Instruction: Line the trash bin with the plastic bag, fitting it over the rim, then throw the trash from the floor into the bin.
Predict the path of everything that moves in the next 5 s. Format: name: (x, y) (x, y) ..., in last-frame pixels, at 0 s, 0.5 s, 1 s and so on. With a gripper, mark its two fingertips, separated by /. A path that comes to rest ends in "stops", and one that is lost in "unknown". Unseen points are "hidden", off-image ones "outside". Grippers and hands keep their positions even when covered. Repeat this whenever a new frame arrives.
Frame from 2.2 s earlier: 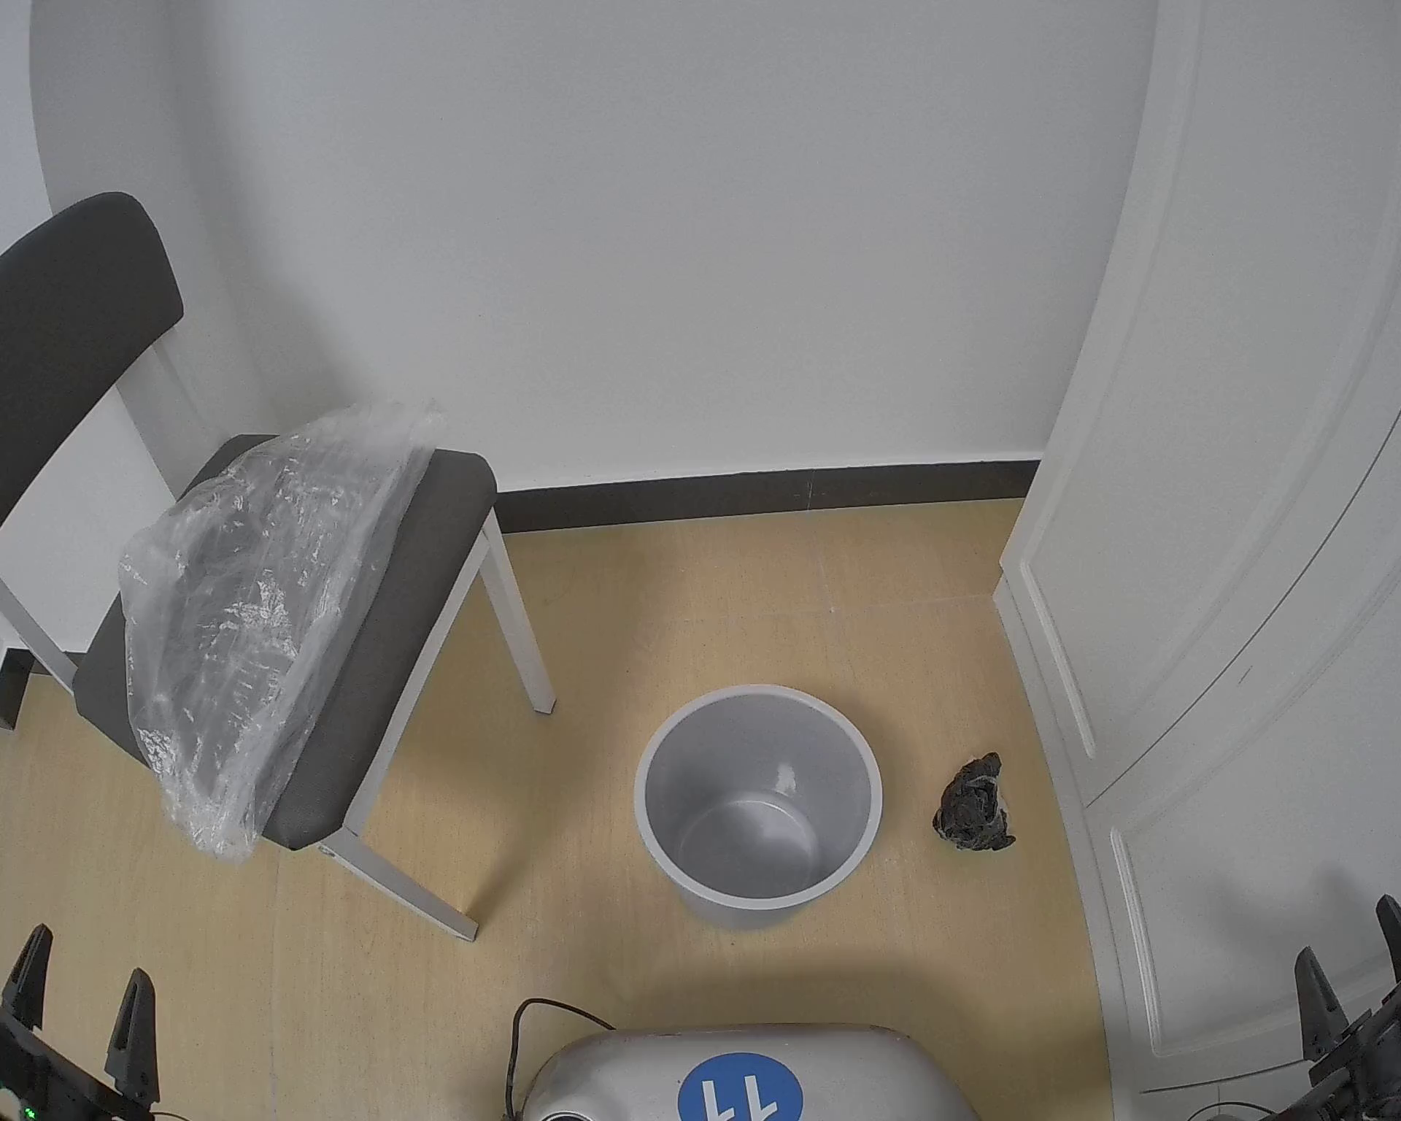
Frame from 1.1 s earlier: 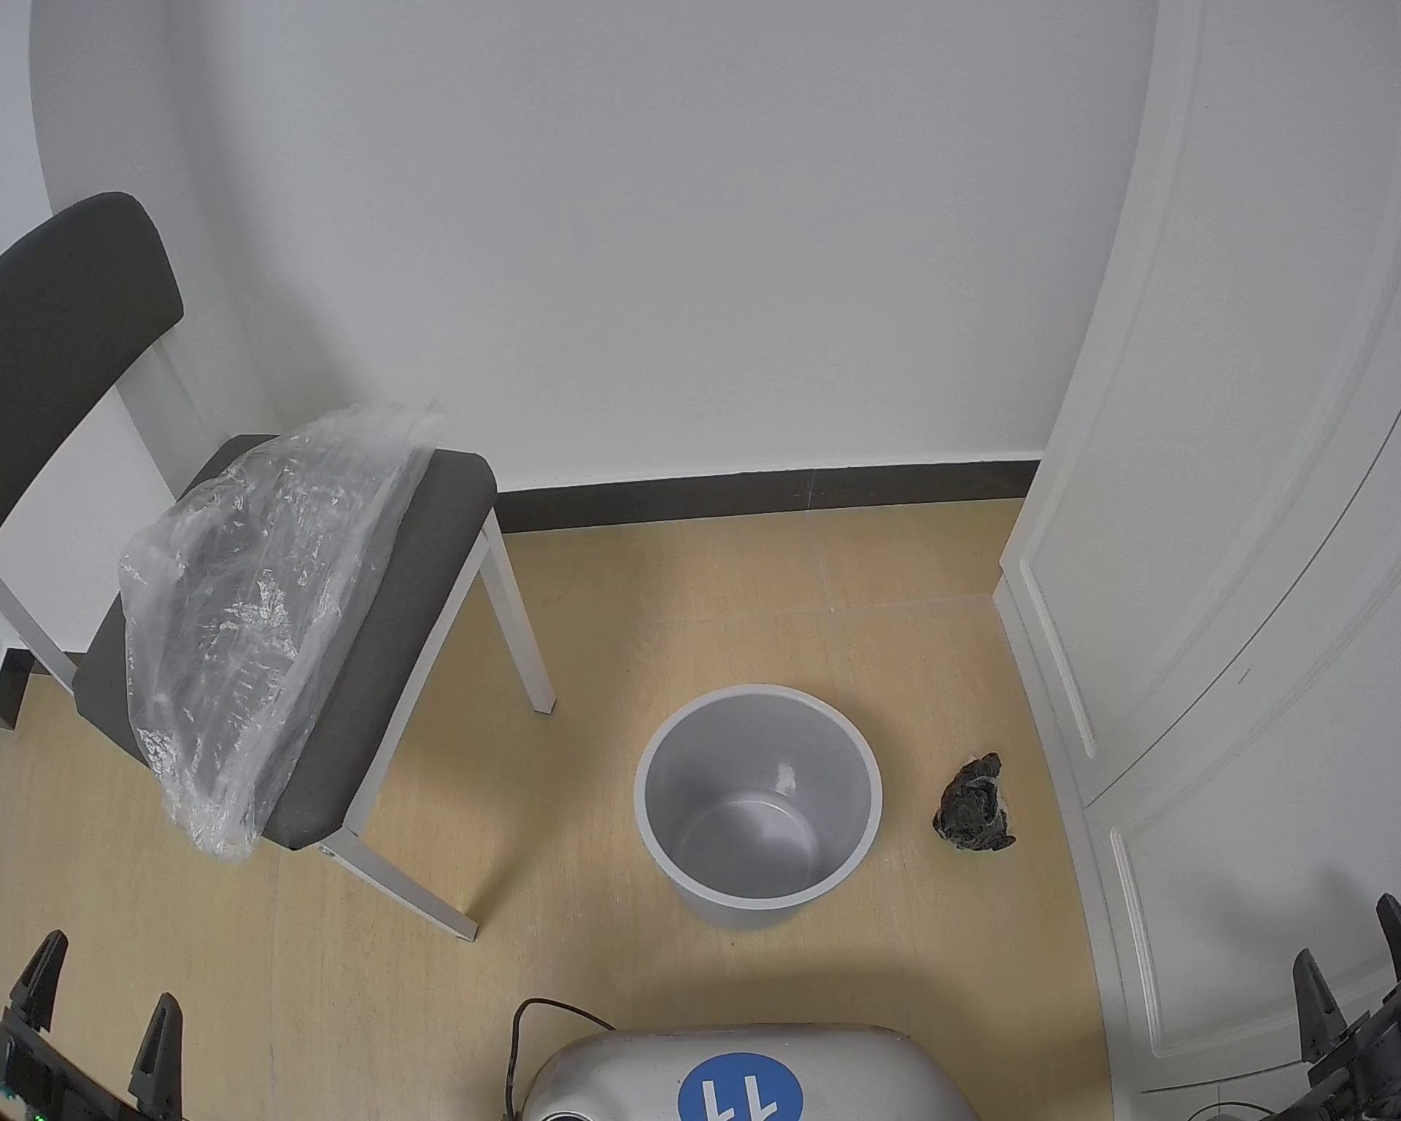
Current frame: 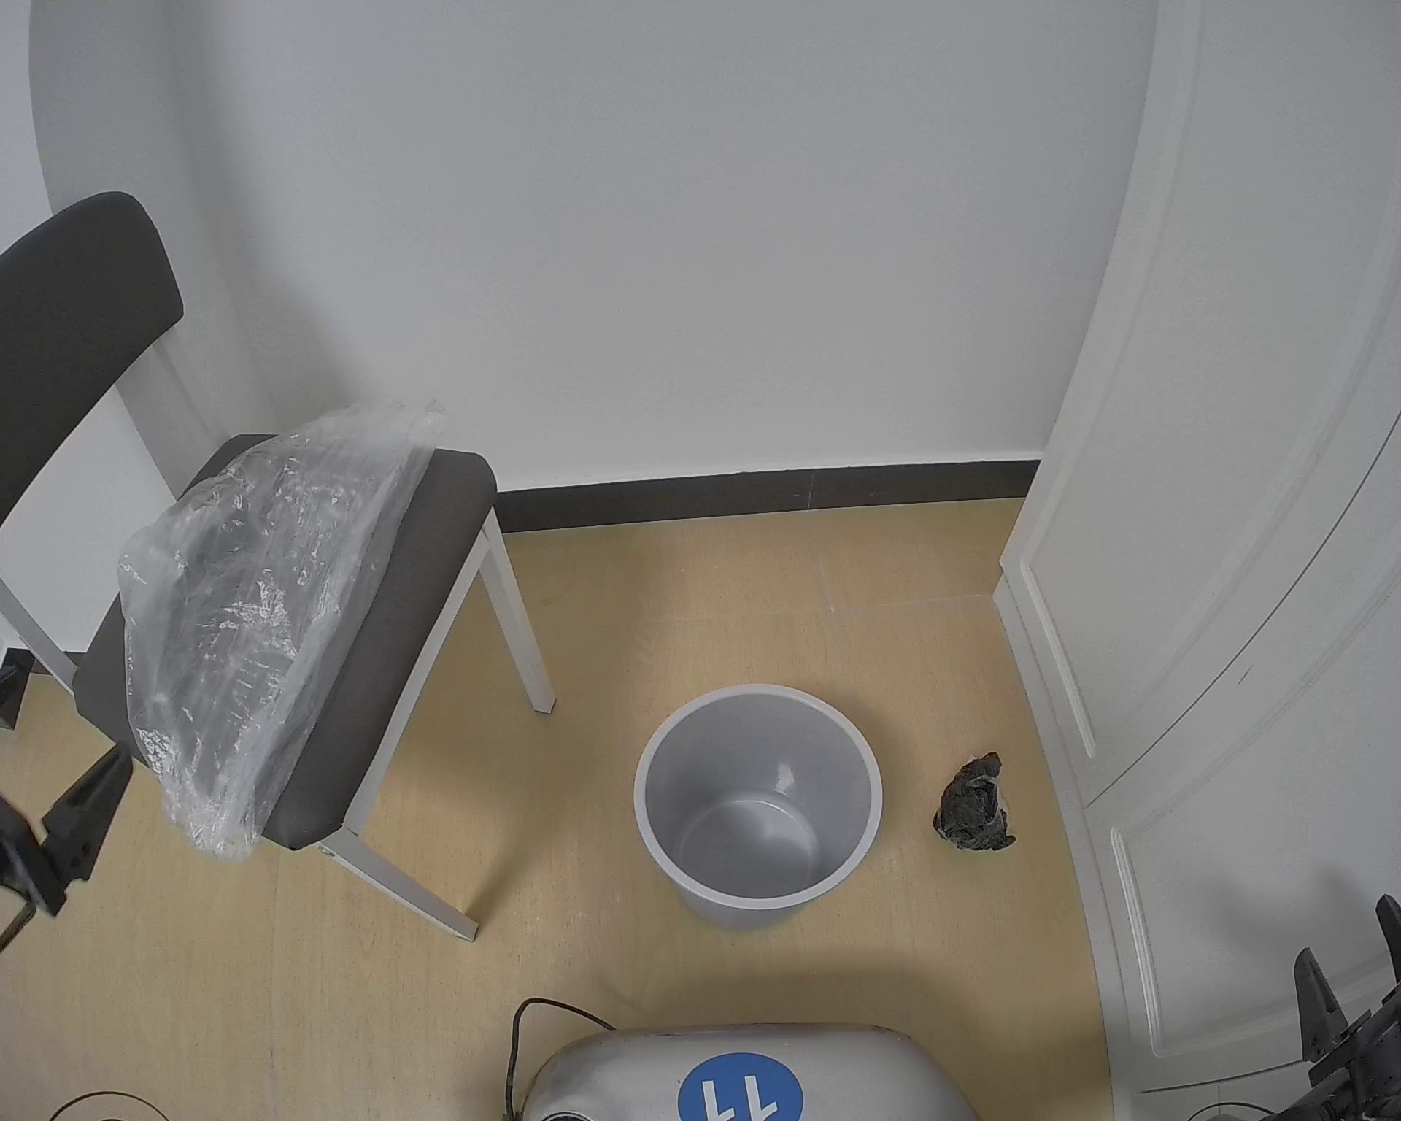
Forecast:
clear plastic bag: (263, 613) (263, 613) (263, 613) (262, 612) (258, 609) (252, 591) stops
robot's left gripper: (17, 678)/(125, 749) (122, 621)/(225, 709) (199, 609)/(296, 693) (229, 616)/(322, 696) (200, 612)/(291, 688) (173, 559)/(264, 631) (168, 544)/(259, 613) (189, 556)/(280, 623) (206, 575)/(297, 645) (198, 582)/(286, 651) (193, 570)/(282, 638)

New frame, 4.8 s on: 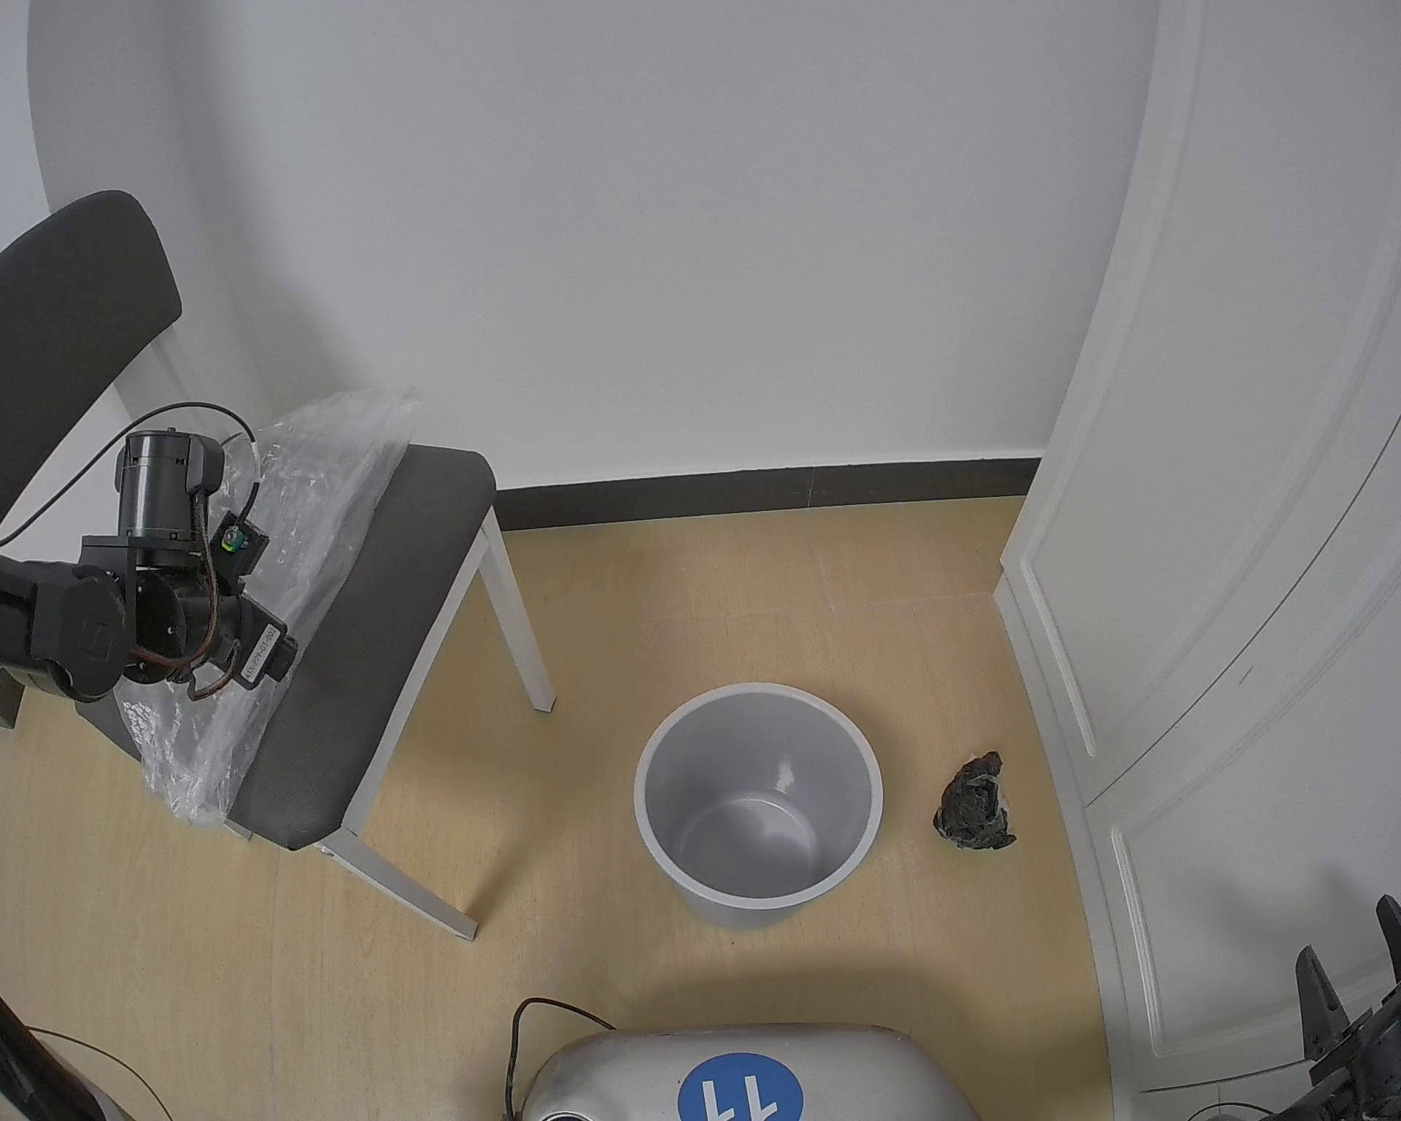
clear plastic bag: (250, 589) (242, 580) (236, 571) (262, 605) (292, 645) (298, 652) (289, 653) (278, 654) (283, 655) (295, 649) (300, 652)
robot's left gripper: (197, 576)/(286, 645) (226, 598)/(253, 619) (232, 599)/(237, 603) (235, 644)/(244, 651) (220, 662)/(317, 745) (300, 601)/(401, 672) (279, 599)/(376, 661) (312, 629)/(320, 634) (319, 633)/(324, 636) (325, 617)/(357, 638) (303, 598)/(402, 657)

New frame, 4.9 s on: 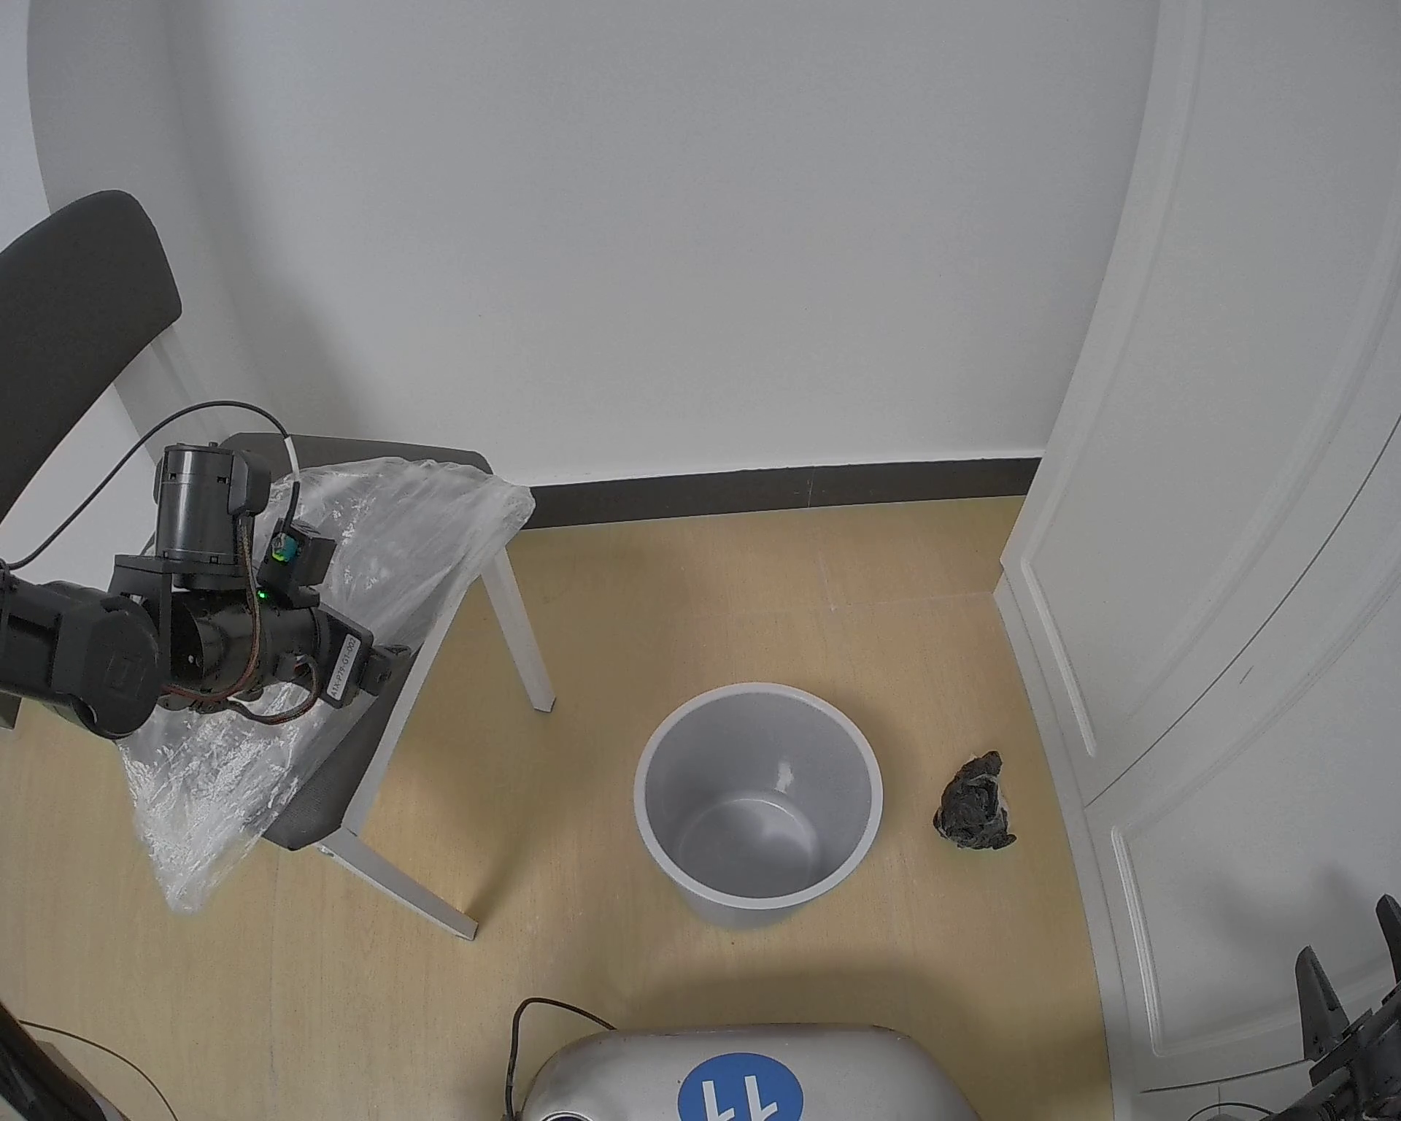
clear plastic bag: (300, 652) (300, 652) (295, 651) (306, 654) (324, 651) (341, 654) (341, 652) (348, 646) (363, 640) (379, 634) (394, 628)
robot's left gripper: (303, 597)/(401, 655) (306, 603)/(405, 658) (336, 620)/(366, 635) (355, 642)/(361, 645) (371, 638)/(377, 641) (389, 644)/(394, 646) (377, 640)/(382, 642) (382, 627)/(388, 629) (388, 630)/(394, 632) (391, 612)/(398, 614) (415, 576)/(421, 578)
robot's right gripper: (1306, 952)/(1380, 903) (1306, 952)/(1380, 903) (1306, 952)/(1380, 903) (1305, 953)/(1380, 903) (1305, 953)/(1380, 903) (1304, 955)/(1380, 902) (1304, 954)/(1381, 900) (1375, 896)/outside (1364, 814)/outside (1345, 697)/(1392, 686) (1238, 614)/(1307, 612)

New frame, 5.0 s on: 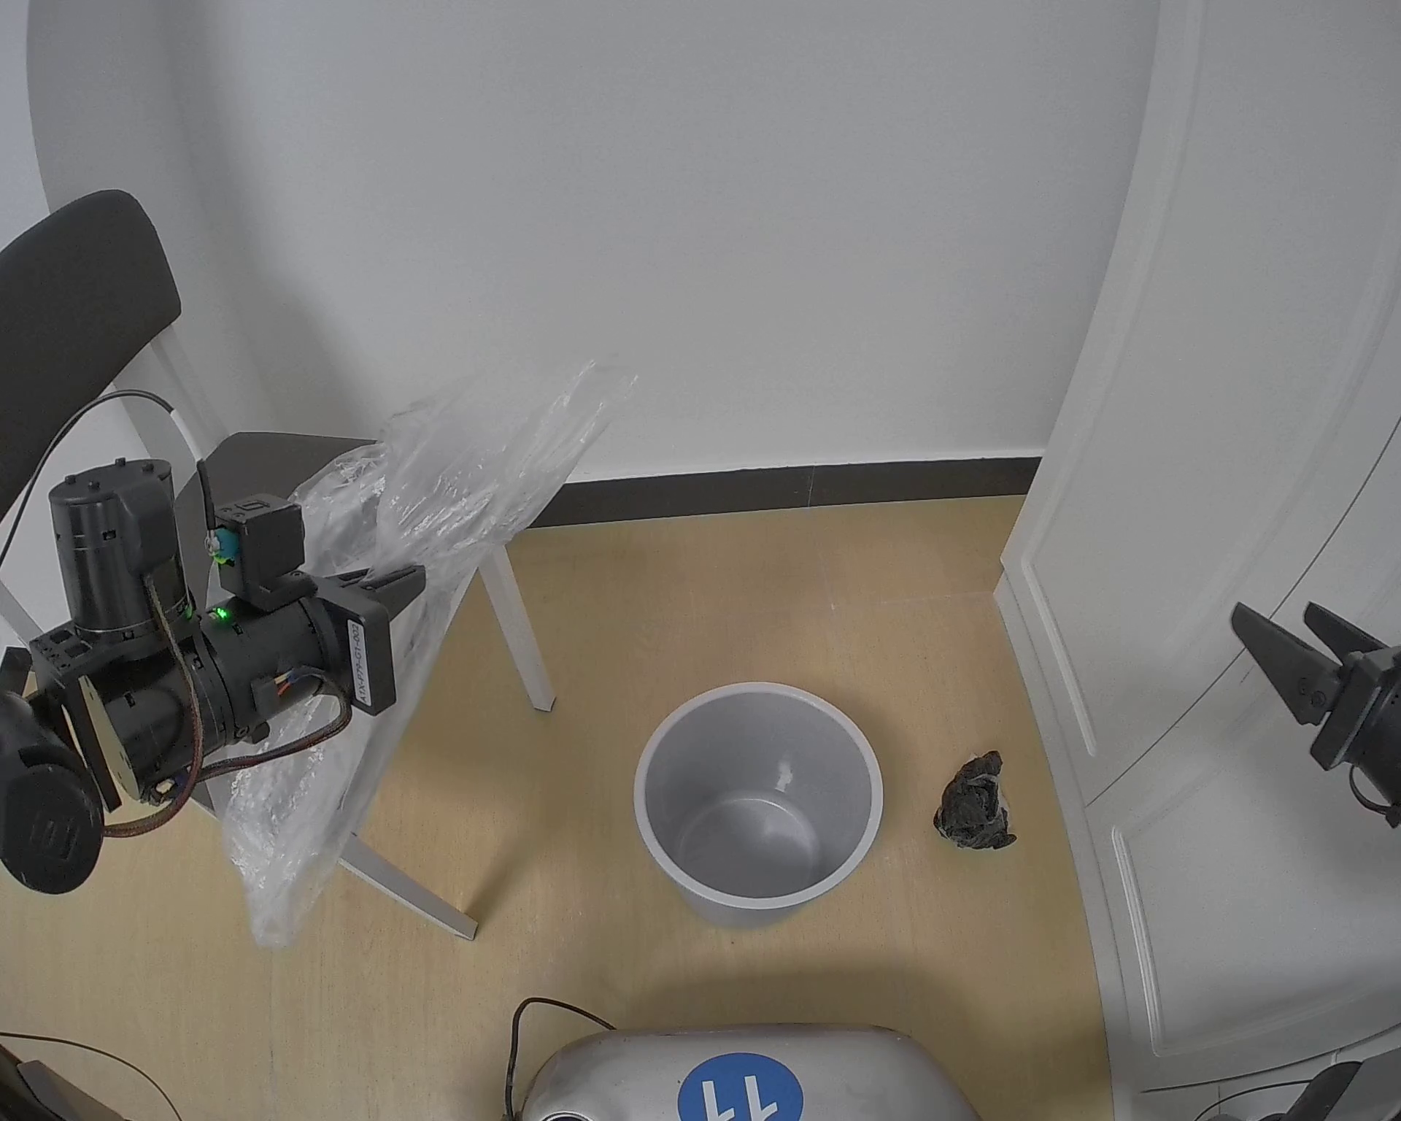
clear plastic bag: (394, 628) (466, 623) (532, 622) (568, 642) (565, 635) (579, 624) (595, 607) (606, 589) (603, 599) (596, 636) (591, 648)
robot's left gripper: (415, 576)/(421, 578) (454, 528)/(461, 531) (465, 516)/(473, 519) (508, 570)/(515, 573) (525, 588)/(532, 591) (541, 602)/(549, 605) (548, 595)/(556, 598) stops
robot's right gripper: (1238, 614)/(1307, 612) (1061, 587)/(1155, 569) (888, 640)/(1018, 605) (722, 867)/(882, 754) (598, 893)/(766, 787) (556, 871)/(727, 778) (518, 871)/(695, 777) (565, 812)/(735, 740) (689, 751)/(849, 694) (655, 807)/(844, 708) (589, 857)/(785, 744)

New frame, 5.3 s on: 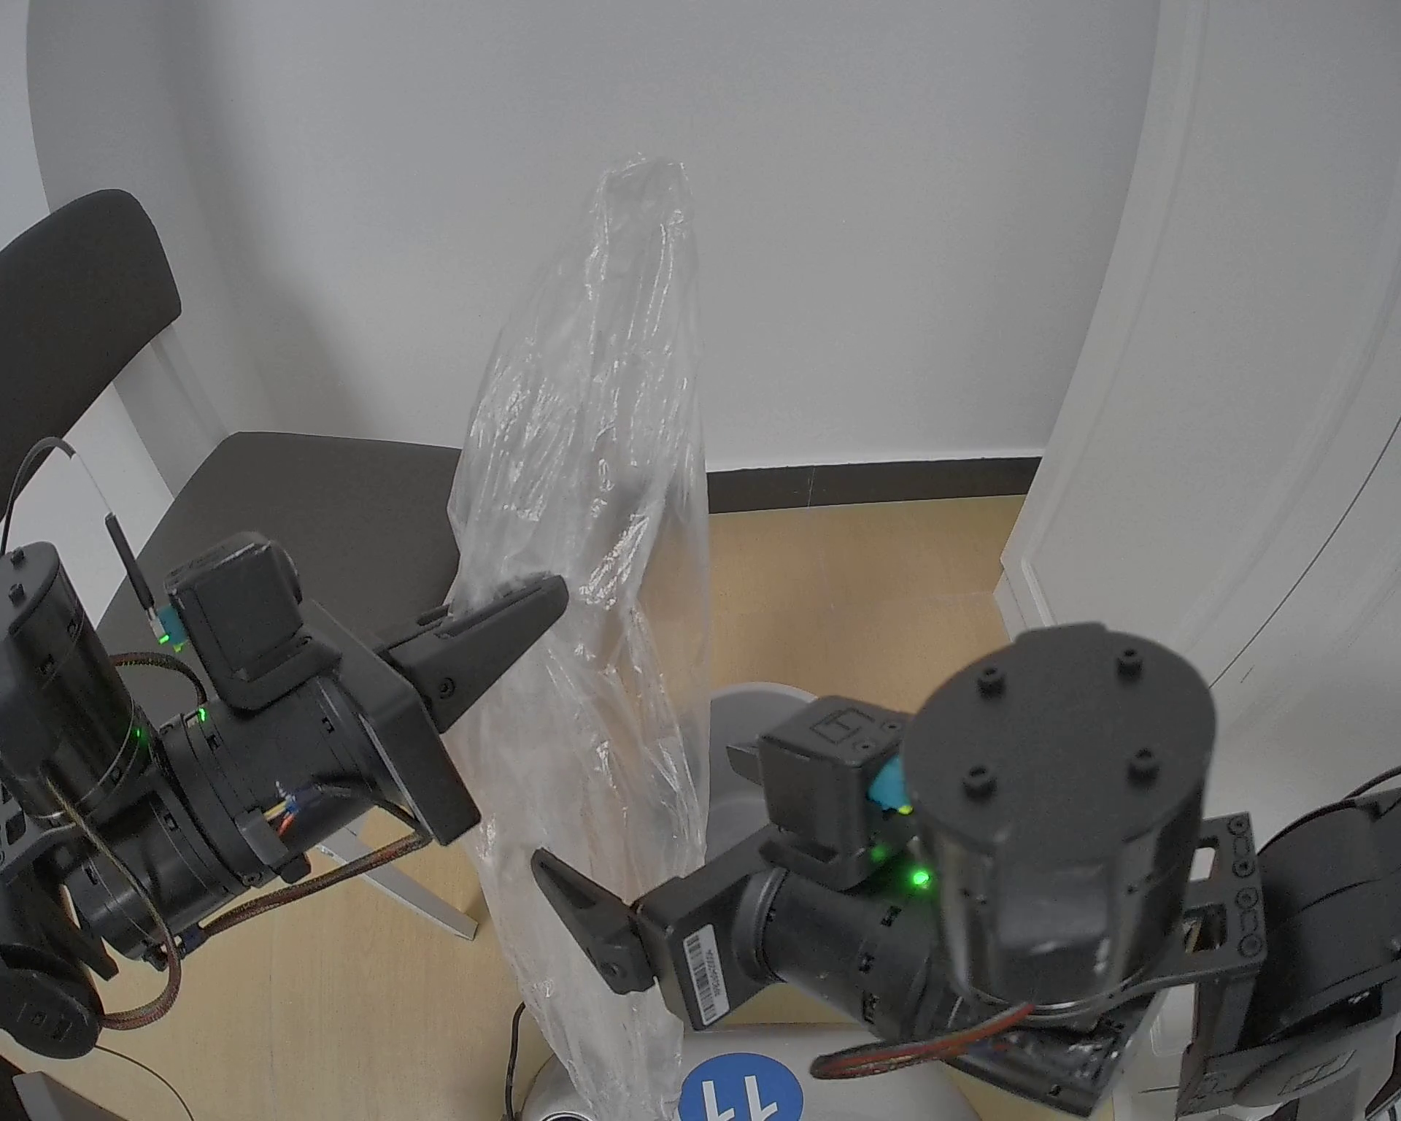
clear plastic bag: (589, 646) (582, 624) (603, 667) (622, 679) (617, 685) (553, 627) (546, 623) (547, 628) (532, 597) (511, 562) (496, 543)
robot's left gripper: (551, 591)/(559, 594) (544, 587)/(552, 590) (542, 588)/(550, 591) (542, 588)/(550, 591) (527, 573)/(535, 575) (515, 560)/(523, 561) (509, 553)/(516, 555) (502, 544)/(509, 546) (477, 508)/(484, 509) (455, 490)/(462, 491) (457, 488)/(464, 489)
robot's right gripper: (546, 859)/(733, 757) (632, 808)/(805, 724) (665, 745)/(841, 672) (639, 650)/(827, 594) (679, 754)/(863, 659) (628, 781)/(816, 679) (599, 778)/(773, 693) (678, 849)/(839, 756) (713, 900)/(866, 808) (719, 880)/(869, 804) (637, 821)/(787, 763)

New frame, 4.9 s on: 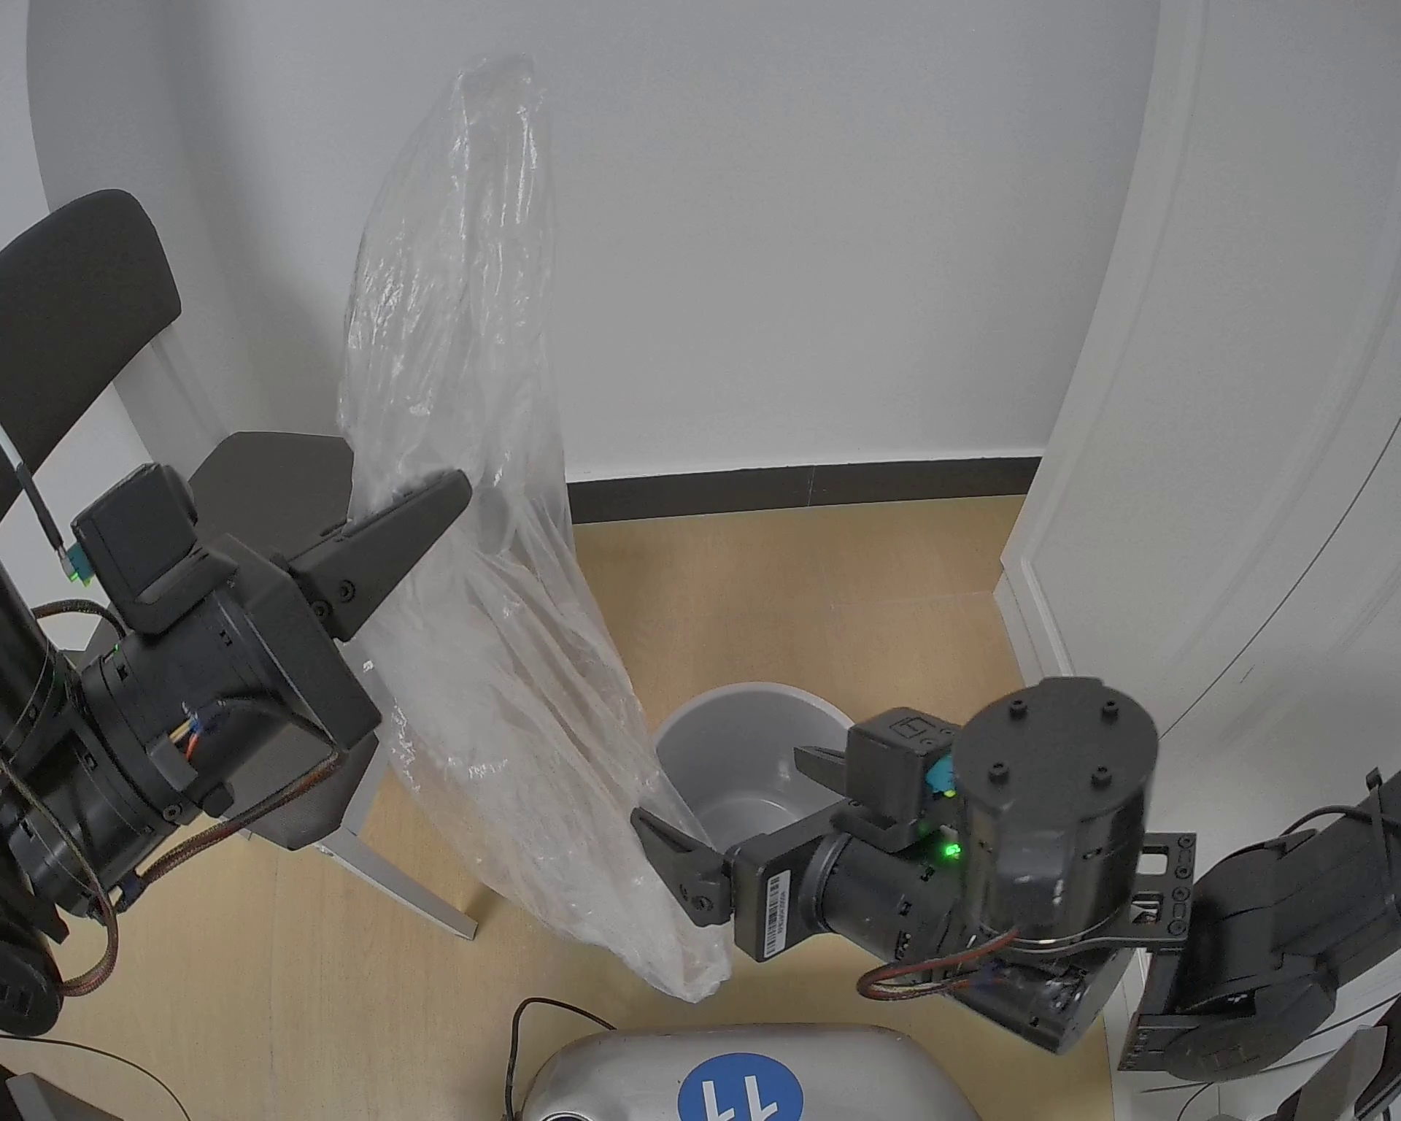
clear plastic bag: (495, 543) (501, 543) (554, 620) (606, 696) (611, 666) (727, 777) (745, 725) (763, 672) (781, 620) (762, 630) (743, 640)
robot's left gripper: (456, 489)/(463, 489) (459, 495)/(466, 496) (435, 716)/(441, 721) (338, 642)/(430, 718) (242, 568)/(326, 602) (237, 596)/(309, 636) (375, 743)/(453, 833) (455, 829)/(541, 938) (504, 839)/(603, 933) (530, 843)/(642, 922) (497, 802)/(607, 865)
robot's right gripper: (643, 817)/(798, 757) (712, 757)/(720, 754) (828, 615)/(835, 614) (875, 569)/(882, 570) (838, 591)/(845, 589) (837, 593)/(844, 588) (856, 402)/(864, 400) (853, 322)/(861, 320) (803, 294)/(812, 293) (746, 313)/(756, 312) (767, 340)/(777, 338)

